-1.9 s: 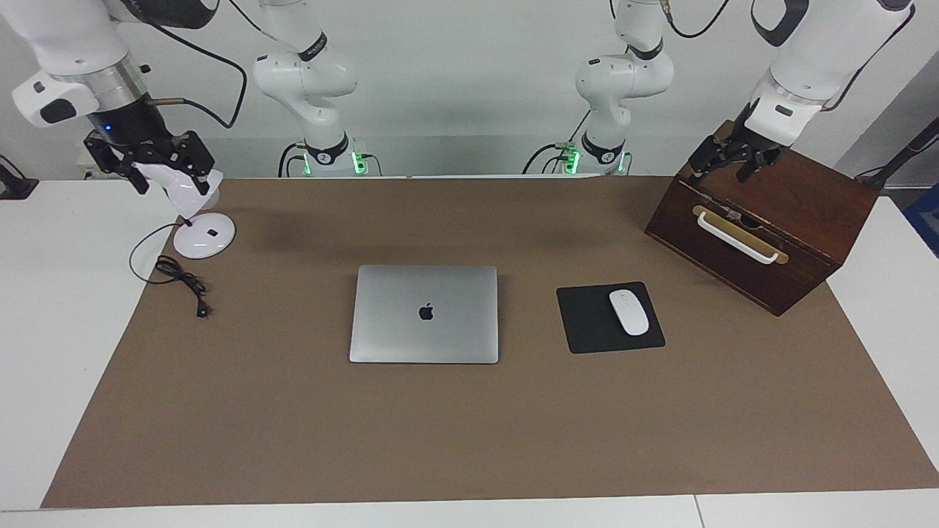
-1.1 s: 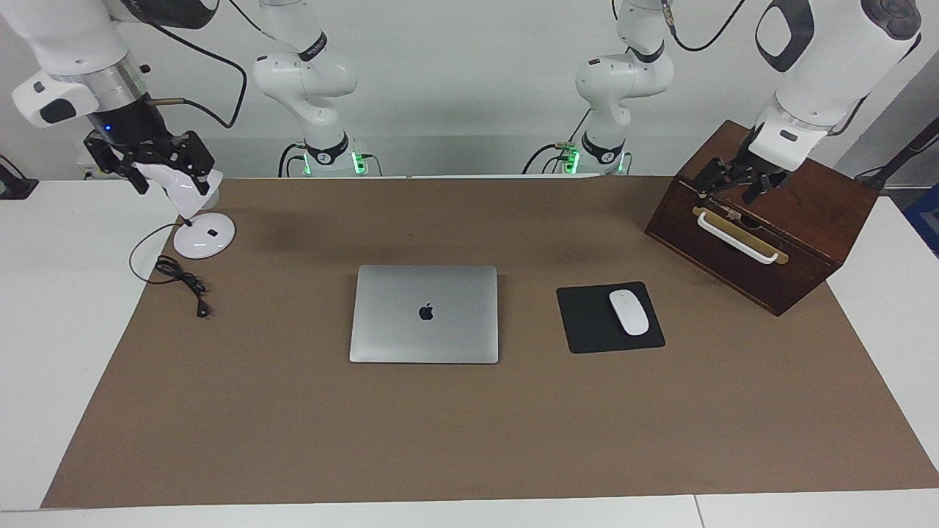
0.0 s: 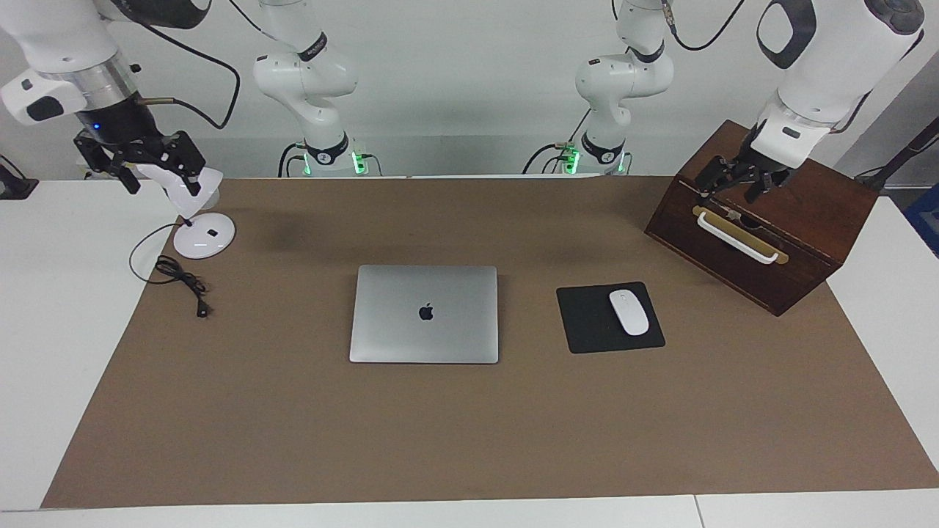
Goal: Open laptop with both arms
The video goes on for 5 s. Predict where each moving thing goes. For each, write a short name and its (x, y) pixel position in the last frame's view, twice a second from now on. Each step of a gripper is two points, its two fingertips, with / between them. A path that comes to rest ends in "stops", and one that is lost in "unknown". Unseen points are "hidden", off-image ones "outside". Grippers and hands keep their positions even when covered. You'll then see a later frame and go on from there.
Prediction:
robot's left gripper: (703, 202)/(747, 198) (703, 202)/(747, 198) (703, 202)/(748, 198) (702, 202)/(747, 198) (700, 202)/(709, 200) (648, 201)/(648, 201) (598, 220)/(598, 220) (569, 230)/(569, 230) (542, 237)/(542, 236) (535, 259)/(535, 258) (517, 271)/(517, 271)
robot's right gripper: (135, 191)/(192, 193) (124, 208)/(183, 211) (129, 244)/(191, 246) (167, 281)/(223, 282) (201, 292)/(250, 293) (243, 294)/(278, 298) (309, 314)/(330, 319) (346, 318)/(354, 327) (378, 296)/(384, 303) (387, 273)/(391, 278) (401, 258)/(405, 263)

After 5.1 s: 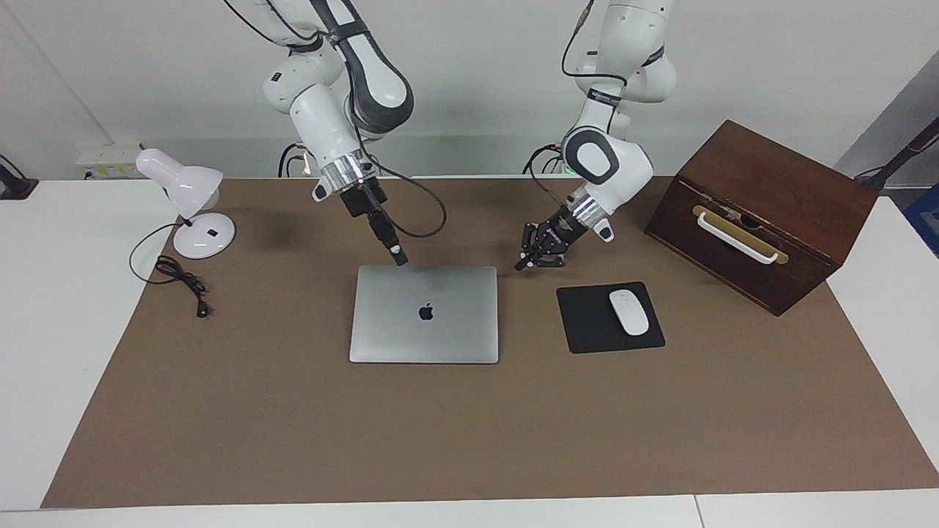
robot's left gripper: (513, 271)/(512, 271) (497, 274)/(497, 274) (490, 280)/(490, 279) stops
robot's right gripper: (402, 257)/(406, 262) (399, 255)/(402, 263) (394, 255)/(396, 264) (393, 255)/(396, 265) (395, 256)/(397, 267) (395, 258)/(398, 270) (396, 258)/(399, 270) (397, 261)/(400, 273) (395, 265)/(397, 277) stops

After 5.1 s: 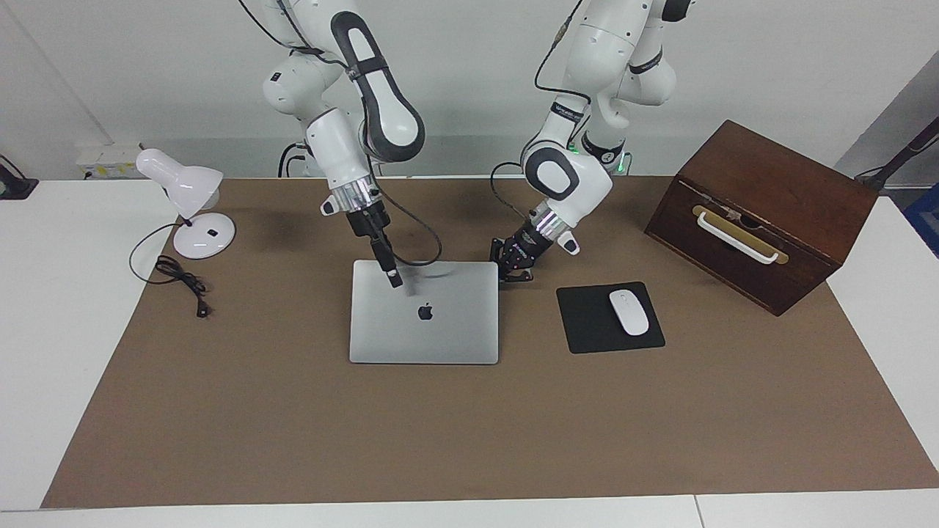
robot's right gripper: (395, 274)/(398, 285) (401, 281)/(403, 291) (403, 287)/(405, 297) (402, 299)/(402, 308) (397, 308)/(398, 317) (386, 314)/(387, 323) (373, 321)/(374, 331) (359, 331)/(359, 341) (354, 339)/(353, 351) (343, 344)/(343, 357) (323, 311)/(325, 328)

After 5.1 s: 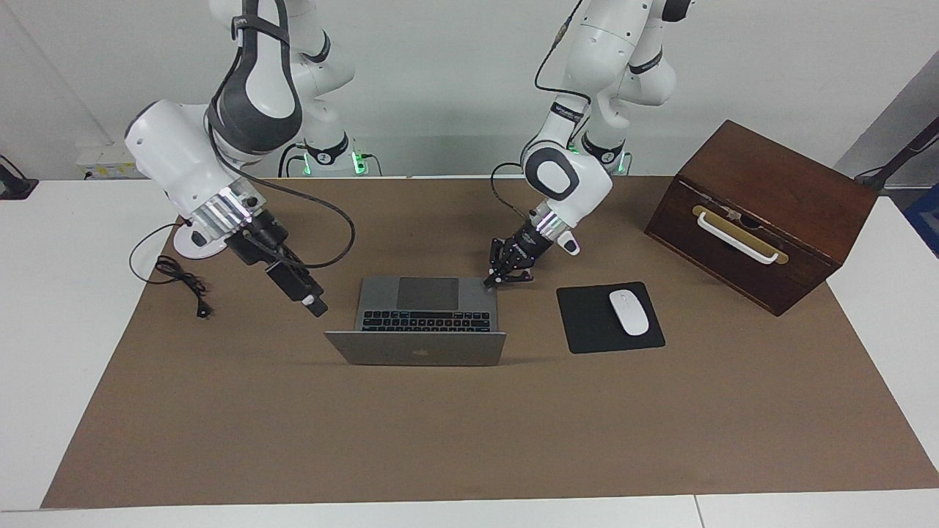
robot's left gripper: (488, 287)/(488, 287) (506, 301)/(505, 301) (548, 312)/(547, 311) (593, 325)/(592, 324) (637, 333)/(637, 333) (684, 313)/(684, 313) (698, 257)/(698, 257) (707, 206)/(707, 206) (689, 221)/(705, 215) (687, 222)/(724, 210) (699, 219)/(738, 208)
robot's right gripper: (320, 297)/(323, 314) (279, 259)/(295, 273) (204, 233)/(239, 241) (150, 201)/(205, 203) (146, 172)/(202, 174) (147, 172)/(203, 174) (149, 172)/(204, 174) (149, 173)/(204, 176) stops

